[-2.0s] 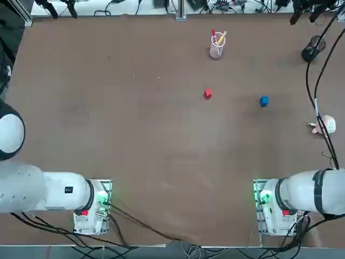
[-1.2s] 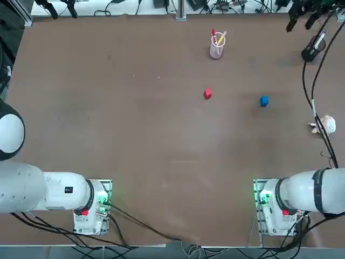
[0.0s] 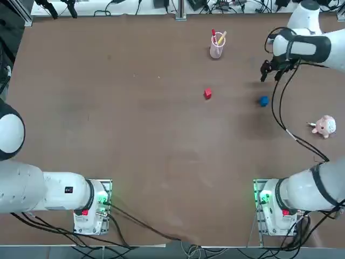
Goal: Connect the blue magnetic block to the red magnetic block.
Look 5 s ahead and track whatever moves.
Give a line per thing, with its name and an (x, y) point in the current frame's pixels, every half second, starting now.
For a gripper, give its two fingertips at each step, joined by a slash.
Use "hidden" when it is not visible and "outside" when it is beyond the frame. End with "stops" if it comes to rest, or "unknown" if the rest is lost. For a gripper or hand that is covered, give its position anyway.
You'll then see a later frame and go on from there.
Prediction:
blue magnetic block: (264, 101) (264, 101) (264, 101) (264, 101) (264, 101) (264, 101) (264, 93) (263, 86) (260, 85) stops
right gripper: (262, 81)/(277, 80) (258, 87)/(272, 87) (257, 94)/(270, 94) (257, 99)/(270, 99) (258, 100)/(269, 100) (259, 102)/(268, 101) (259, 94)/(268, 93) (258, 87)/(267, 87) (256, 86)/(265, 85) (254, 86)/(265, 85) (253, 80)/(266, 79)

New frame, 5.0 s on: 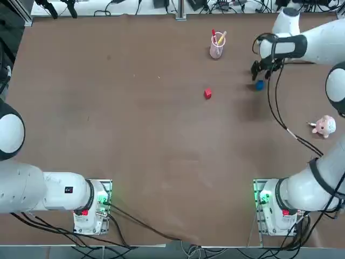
right gripper: (253, 80)/(266, 79) (249, 66)/(263, 64) (234, 67)/(247, 63) (222, 66)/(235, 60) (212, 81)/(223, 74) (206, 87)/(217, 80) (203, 96)/(213, 88) (203, 98)/(214, 91) stops

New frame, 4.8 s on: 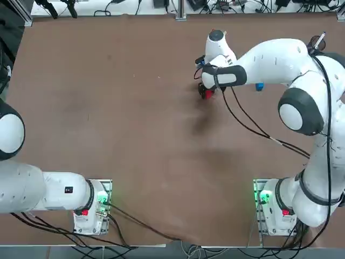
red magnetic block: (208, 94) (208, 94) (209, 92) (216, 79) (229, 72) (240, 71) (246, 74) (250, 78) (251, 80) (251, 83) (251, 84)
right gripper: (203, 99)/(213, 92) (205, 99)/(212, 92) (206, 96)/(213, 90) (211, 82)/(220, 81) (225, 73)/(233, 77) (236, 70)/(243, 77) (243, 72)/(248, 81) (247, 74)/(251, 84) (248, 77)/(251, 87) (249, 80)/(251, 89) (249, 80)/(251, 90)

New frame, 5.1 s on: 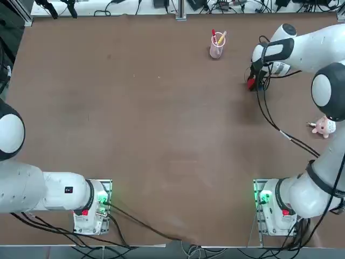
right gripper: (249, 80)/(251, 91) (249, 80)/(251, 91) (249, 80)/(252, 91) (250, 81)/(252, 91) (250, 80)/(253, 92) (251, 78)/(254, 92) (252, 71)/(259, 84) (254, 57)/(266, 69) (265, 45)/(280, 52) (275, 28)/(290, 33) outside

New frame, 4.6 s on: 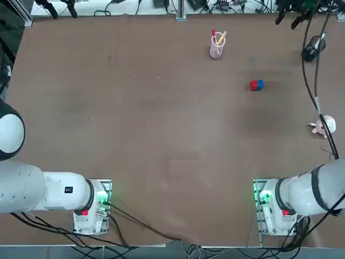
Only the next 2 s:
right gripper: (277, 24)/(293, 29) outside outside (277, 11)/(292, 13) (277, 11)/(292, 13)

